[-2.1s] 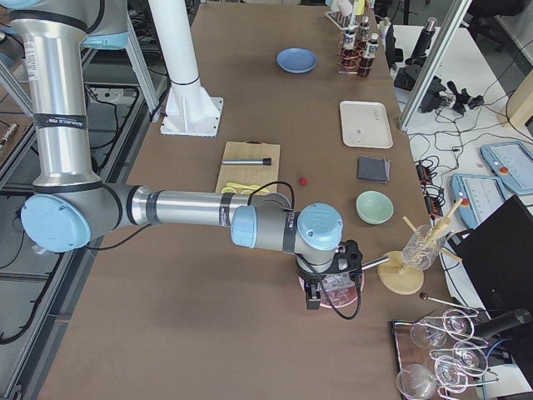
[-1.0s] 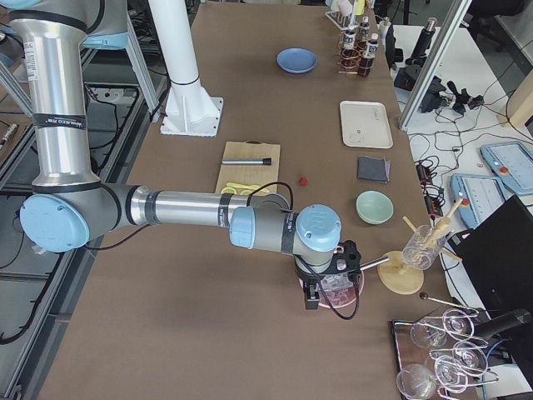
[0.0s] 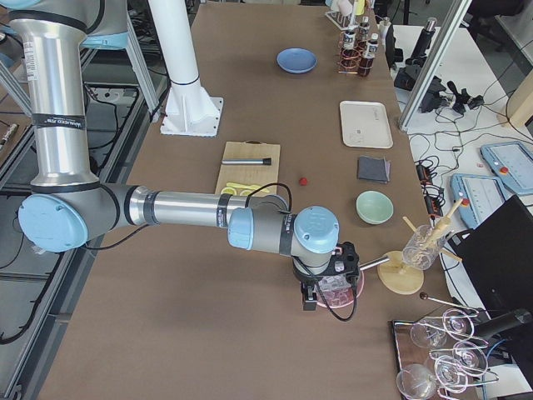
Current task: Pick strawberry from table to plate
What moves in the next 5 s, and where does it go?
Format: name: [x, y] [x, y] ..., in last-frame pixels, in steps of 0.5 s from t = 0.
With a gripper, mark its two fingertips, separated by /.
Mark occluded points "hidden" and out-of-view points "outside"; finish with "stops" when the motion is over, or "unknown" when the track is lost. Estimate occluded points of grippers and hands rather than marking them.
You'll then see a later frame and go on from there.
robot's left gripper: outside outside outside outside outside [317, 1]/[313, 8] [307, 25]/[304, 29] [303, 38]/[300, 43] [301, 47]/[297, 51] [298, 54]/[295, 57] [296, 55]/[295, 56]
robot's right gripper: [304, 269]/[307, 302] [304, 269]/[307, 302] [304, 268]/[307, 301] [304, 268]/[307, 301] [310, 255]/[313, 287] [316, 221]/[319, 250] [320, 205]/[323, 233] [325, 193]/[327, 219] [326, 189]/[328, 216] stops

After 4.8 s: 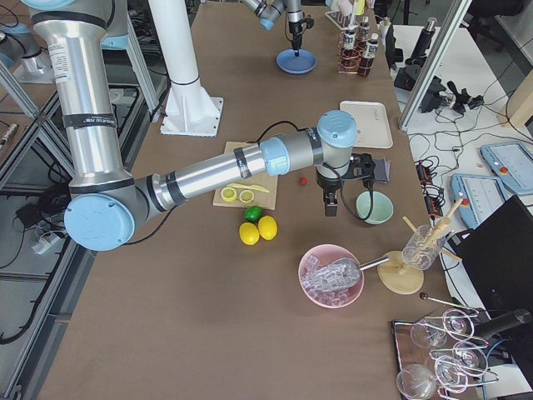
blue plate: [297, 60] [294, 59] [296, 64] [300, 70] [295, 85] [284, 104] [277, 113] stops
robot's left gripper: [297, 55]/[295, 57] [296, 52]/[295, 52] [305, 44]/[305, 45] [302, 55]/[302, 55] [294, 75]/[294, 75] [283, 90]/[283, 90] [276, 99]/[276, 99] [278, 96]/[277, 99] [285, 85]/[284, 92] [288, 82]/[288, 89] [292, 79]/[290, 86]
robot's right gripper: [327, 187]/[329, 213] [326, 187]/[328, 213] [325, 184]/[327, 209] [326, 175]/[328, 198] [324, 165]/[327, 186] [319, 162]/[321, 182] [316, 164]/[318, 184] [315, 165]/[317, 184] [315, 171]/[316, 190] [310, 172]/[311, 190] [306, 169]/[306, 186]

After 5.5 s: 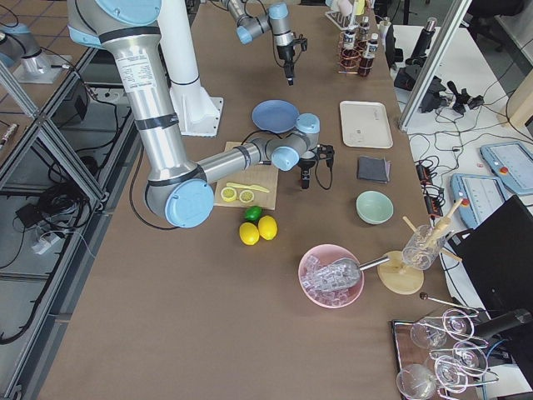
small red strawberry: [303, 181] hidden hidden hidden hidden hidden hidden hidden [276, 117] stops
robot's left gripper: [292, 78]/[291, 85] [294, 76]/[293, 82] [306, 60]/[301, 68] [315, 39]/[311, 48] [315, 17]/[311, 25] [308, 5]/[304, 13] outside/[303, 7] outside/[303, 7] outside/[303, 7] outside/[301, 4] outside/[301, 2]
robot's right gripper: [304, 172]/[305, 188] [306, 176]/[306, 182] [308, 160]/[308, 166] [303, 134]/[303, 140] [288, 110]/[289, 115] [279, 107]/[280, 112] [279, 112]/[280, 117] [276, 115]/[277, 119] [283, 110]/[284, 124] [300, 135]/[303, 152] [315, 188]/[320, 210]

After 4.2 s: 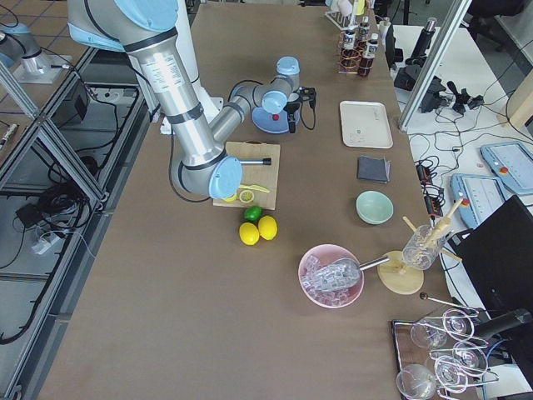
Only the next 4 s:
robot's left gripper: outside/[302, 7] outside/[301, 3] outside/[301, 3] outside/[300, 3] outside/[300, 1] outside/[299, 1] outside stops
robot's right gripper: [291, 117]/[292, 132] [307, 156]/[312, 174] [319, 220]/[324, 245] [317, 265]/[321, 295] [317, 259]/[319, 290] [317, 251]/[319, 282] stops

